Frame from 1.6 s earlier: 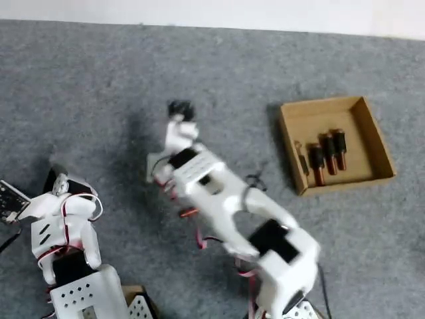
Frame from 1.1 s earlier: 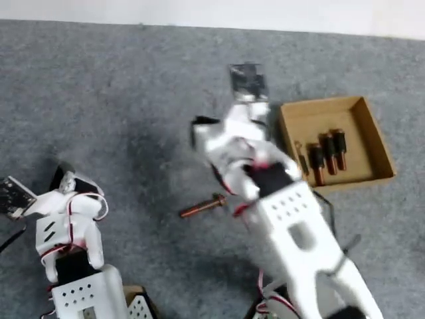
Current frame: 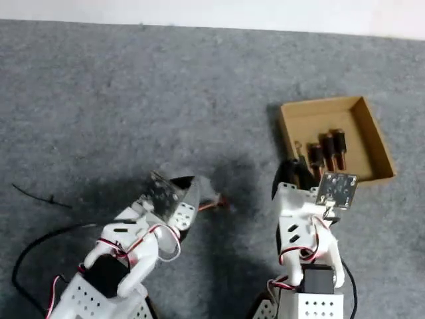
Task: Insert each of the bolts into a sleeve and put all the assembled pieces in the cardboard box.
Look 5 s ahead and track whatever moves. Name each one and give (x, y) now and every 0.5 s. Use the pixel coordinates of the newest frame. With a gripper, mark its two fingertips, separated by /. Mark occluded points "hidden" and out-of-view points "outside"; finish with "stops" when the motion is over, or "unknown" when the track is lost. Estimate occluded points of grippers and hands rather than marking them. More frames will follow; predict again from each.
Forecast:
copper bolt: (203, 206) hidden hidden hidden hidden hidden hidden hidden hidden hidden (184, 164)
black sleeve: (288, 171) (287, 174) (286, 175) (286, 175) (286, 175) (286, 175) (286, 175) (283, 175) (275, 172) (268, 170) (254, 172)
left gripper: (193, 177)/(206, 178) (201, 189)/(217, 195) (208, 198)/(224, 209) (205, 200)/(220, 213) (203, 201)/(216, 217) (203, 202)/(213, 216) (204, 202)/(210, 212) (202, 197)/(207, 204) (195, 183)/(201, 190) (188, 170)/(195, 176) (181, 158)/(189, 162)
right gripper: (284, 162)/(295, 159) (283, 164)/(293, 162) (282, 165)/(292, 163) (282, 165)/(292, 163) (282, 165)/(292, 163) (282, 165)/(292, 163) (282, 165)/(292, 163) (279, 165)/(289, 162) (271, 162)/(281, 160) (263, 160)/(274, 157) (248, 162)/(258, 159)

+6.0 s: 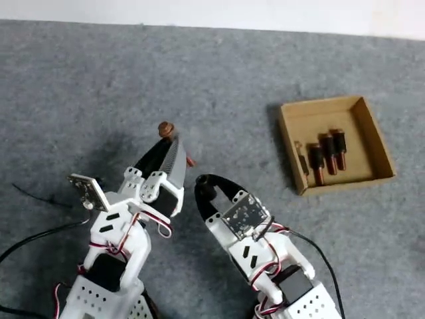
copper bolt: (177, 144) (194, 161) (202, 175) (213, 175) (225, 175) (236, 175) (286, 156) (312, 149) (330, 140) hidden (335, 166)
black sleeve: (207, 189) (207, 188) (208, 188) (217, 184) (226, 180) (235, 175) (284, 155) (309, 147) (328, 138) hidden (327, 164)
left gripper: (168, 137)/(178, 136) (186, 150)/(194, 150) (197, 165)/(206, 167) (181, 161)/(197, 158) (165, 156)/(188, 148) (149, 151)/(179, 138) (145, 152)/(157, 149) (139, 151)/(143, 152) stops
right gripper: (197, 182)/(206, 175) (197, 180)/(211, 175) (198, 181)/(220, 180) (208, 177)/(228, 174) (218, 172)/(235, 169) (228, 167)/(242, 163) (277, 146)/(295, 149) (303, 140)/(321, 143) (326, 144)/(340, 146) (332, 159)/(350, 161) (308, 161)/(325, 168)

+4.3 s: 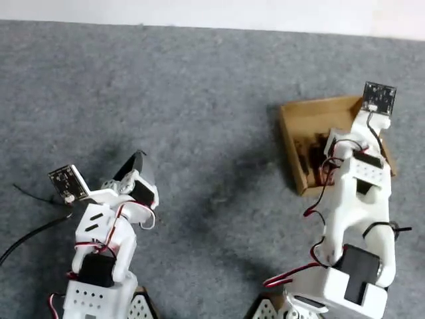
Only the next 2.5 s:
left gripper: (139, 151)/(143, 152) (139, 151)/(143, 152) (137, 160)/(143, 161) (133, 199)/(139, 201) (122, 222)/(128, 224) (122, 225)/(127, 227)
right gripper: (334, 159)/(347, 162) (322, 160)/(344, 162) (292, 169)/(304, 178) (284, 198)/(292, 198) (278, 222)/(285, 221) (278, 222)/(285, 221)

